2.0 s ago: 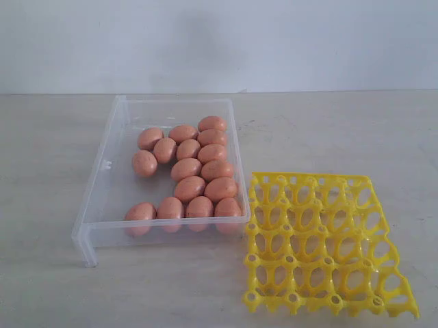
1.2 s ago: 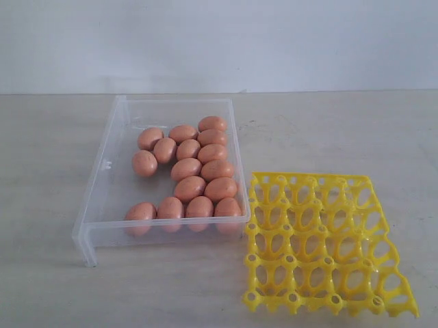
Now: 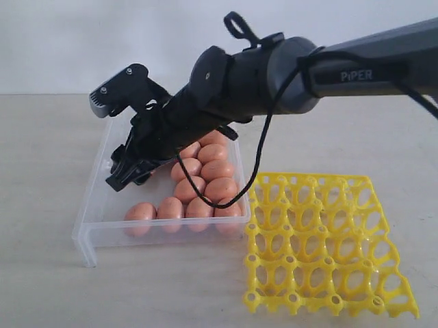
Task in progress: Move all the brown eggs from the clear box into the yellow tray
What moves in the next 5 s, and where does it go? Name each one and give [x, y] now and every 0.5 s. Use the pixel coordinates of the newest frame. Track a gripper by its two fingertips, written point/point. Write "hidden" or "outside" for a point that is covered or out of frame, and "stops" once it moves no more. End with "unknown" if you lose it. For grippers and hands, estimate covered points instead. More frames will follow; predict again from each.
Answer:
brown egg: [144, 163] hidden [144, 160] hidden hidden [226, 80] [259, 141] [267, 170] [259, 177] [259, 180] [261, 183]
robot's right gripper: [117, 173]/[142, 148] [125, 164]/[150, 142] [135, 173]/[158, 153] [127, 153]/[147, 139] [109, 124]/[133, 111] [250, 66]/[283, 59] [283, 138]/[310, 135] [253, 188]/[276, 178] [248, 189]/[270, 178] [264, 184]/[287, 175] [261, 188]/[283, 178]

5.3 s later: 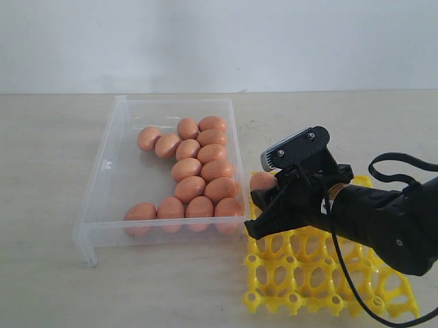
yellow egg tray: [322, 243] [322, 243] [321, 235] stops
robot's right gripper: [254, 197]/[275, 184] [253, 201]/[278, 183] [257, 198]/[275, 186] [262, 189]/[268, 186] [266, 46]/[275, 44] [156, 120]/[163, 118] [170, 201]/[176, 195] [146, 150]/[171, 131] [166, 171]/[185, 149] [169, 176]/[190, 157] [159, 135]/[163, 133]

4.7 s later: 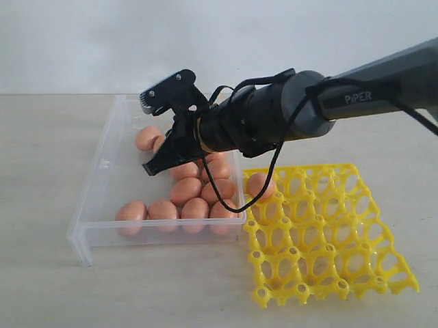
robot's right gripper: [171, 146]/[173, 145] [125, 154]/[152, 135] [99, 112]/[112, 103] outside outside outside [286, 129]/[286, 129] [158, 155]/[178, 136] [195, 195]/[196, 166] [186, 195]/[184, 167] [184, 209]/[184, 181]

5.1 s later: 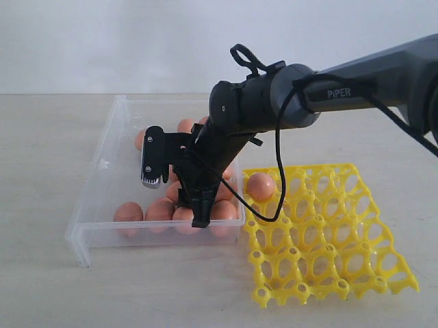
brown egg: [181, 193] [162, 152] [170, 114] [326, 94] hidden hidden [286, 167] [292, 172] [291, 175] [289, 180] [291, 183]
robot's right gripper: [184, 210]/[184, 182] [177, 204]/[183, 181] [155, 133]/[175, 115] [342, 101]/[376, 87] outside/[349, 2] [272, 167]/[293, 157] [272, 175]/[292, 166] [280, 182]/[301, 172] [280, 183]/[301, 172] [275, 187]/[300, 171] [322, 66]/[325, 65]

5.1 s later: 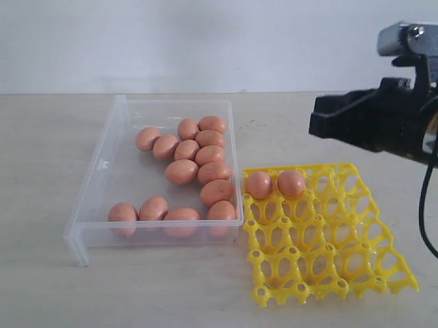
brown egg: [181, 172] [181, 172] [181, 172] [181, 172] [181, 172] [181, 172] [181, 172] [181, 172] [178, 169] [175, 147] [223, 104]
robot's right gripper: [316, 107]/[317, 106] [166, 78]/[166, 78] [221, 72]/[221, 72] outside [259, 147]/[259, 147] [183, 183]/[184, 179] [160, 181]/[165, 148] [176, 190]/[177, 158] [177, 188]/[178, 165] [145, 141]/[158, 121] [202, 125]/[226, 110]

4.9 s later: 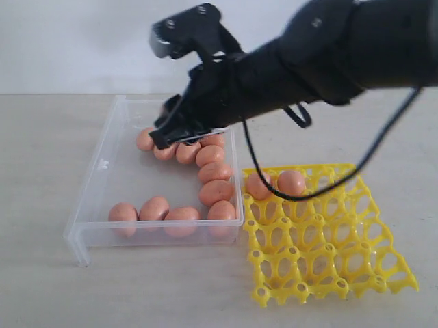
brown egg: [174, 112] [320, 87] hidden [322, 132] [329, 174] [327, 175] [326, 176] [326, 179] stops
robot's right gripper: [161, 126]/[184, 111] [381, 72]/[421, 69] [368, 29]/[399, 29] [320, 136]/[344, 129] [312, 178]/[332, 172] [313, 163]/[333, 156] [309, 180]/[328, 174] [309, 180]/[330, 174] [304, 160]/[326, 153] [218, 86]/[219, 86] [129, 157]/[129, 157]

